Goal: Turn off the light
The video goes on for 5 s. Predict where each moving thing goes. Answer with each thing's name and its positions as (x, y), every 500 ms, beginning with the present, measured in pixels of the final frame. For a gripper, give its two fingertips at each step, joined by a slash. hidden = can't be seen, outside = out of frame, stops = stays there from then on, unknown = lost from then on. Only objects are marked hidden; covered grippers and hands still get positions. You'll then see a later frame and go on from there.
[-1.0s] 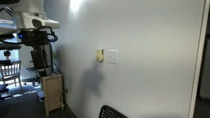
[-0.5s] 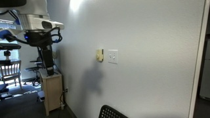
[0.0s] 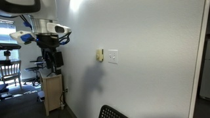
gripper: (59, 73)/(51, 68) (66, 71)/(53, 68) (76, 68)/(62, 68) (79, 64)/(64, 65) (89, 57)/(76, 62) (97, 56)/(86, 61) (98, 56)/(88, 61) (103, 55)/(95, 62) (106, 53)/(100, 60) (109, 54)/(103, 62) (110, 55)/(104, 62)

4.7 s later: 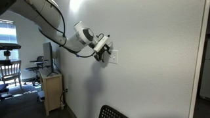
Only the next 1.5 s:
gripper: (109, 54)/(104, 62) (110, 56)/(104, 63) (110, 58)/(103, 64) (110, 61)/(101, 67)

